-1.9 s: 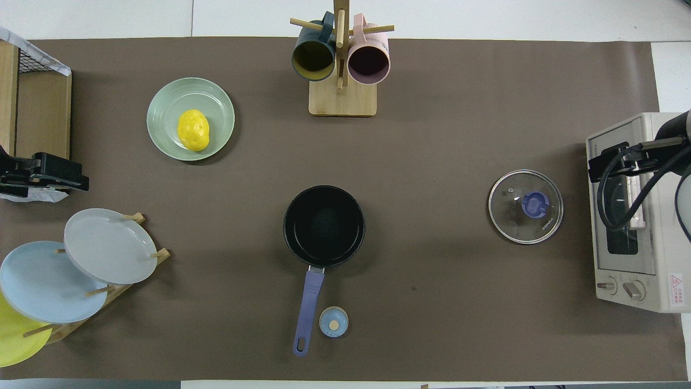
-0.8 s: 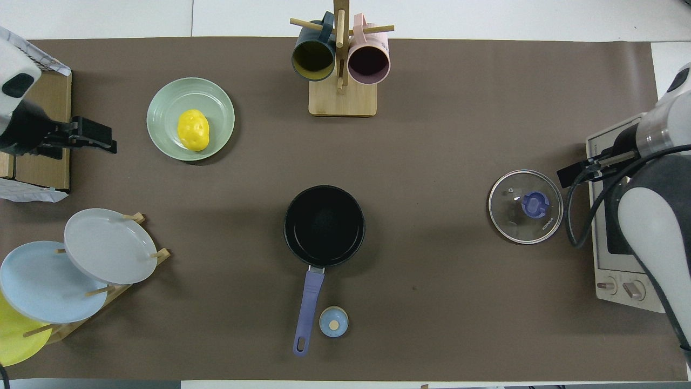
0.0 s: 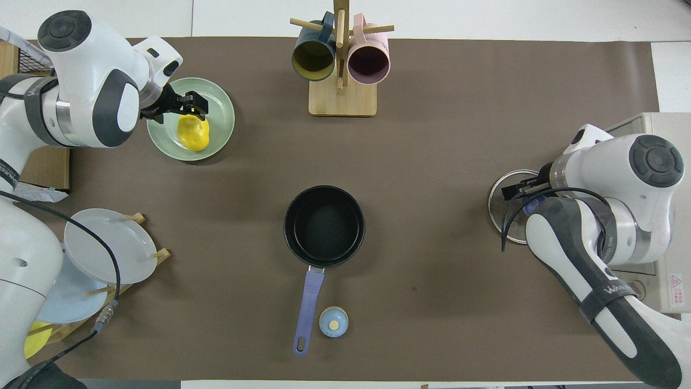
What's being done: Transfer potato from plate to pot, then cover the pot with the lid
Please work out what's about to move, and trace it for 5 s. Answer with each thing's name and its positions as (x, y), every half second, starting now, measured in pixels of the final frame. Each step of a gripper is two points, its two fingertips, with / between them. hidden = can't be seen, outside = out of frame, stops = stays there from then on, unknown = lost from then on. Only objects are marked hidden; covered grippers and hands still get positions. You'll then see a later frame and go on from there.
yellow potato: (193, 131) (193, 131) (203, 136) (252, 164) (298, 196) (325, 227) hidden hidden hidden hidden (328, 240)
glass lid with blue knob: (526, 206) (526, 206) (526, 206) (528, 206) (528, 201) (531, 188) (548, 180) (530, 186) (529, 186) (459, 197) (398, 207)
robot's left gripper: (200, 114)/(162, 118) (209, 119)/(172, 124) (205, 121)/(180, 124) (224, 114)/(196, 122) (322, 182)/(293, 191) (334, 216)/(308, 222) (340, 228)/(314, 232) (342, 231)/(316, 233) (341, 225)/(303, 227) (256, 172)/(206, 181) (101, 170)/(44, 172)
robot's right gripper: (544, 180)/(507, 191) (549, 194)/(512, 203) (544, 196)/(514, 204) (537, 199)/(518, 205) (538, 197)/(522, 203) (534, 175)/(516, 183) (558, 172)/(536, 179) (541, 175)/(519, 182) (540, 176)/(518, 182) (519, 174)/(497, 180) (386, 200)/(364, 203)

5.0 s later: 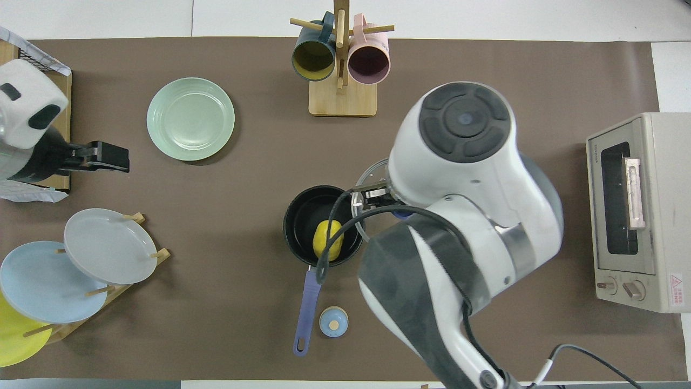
glass lid with blue knob: (402, 206) (325, 225) (316, 229) (321, 228) hidden hidden hidden (324, 226) stops
robot's left gripper: (103, 170)/(46, 171) (91, 177)/(34, 179) (82, 178)/(24, 181) (66, 161)/(5, 164) (75, 162)/(15, 165) (82, 163)/(22, 164) (80, 163)/(20, 164) (79, 162)/(19, 164) stops
robot's right gripper: (390, 199)/(367, 202) (332, 222)/(312, 224) (328, 225)/(308, 227) (331, 226)/(312, 228) (332, 221)/(313, 224) (332, 220)/(313, 222) (337, 219)/(306, 222) (365, 193)/(317, 193) (512, 181)/(454, 188) (605, 192)/(545, 200) (631, 185)/(571, 192)

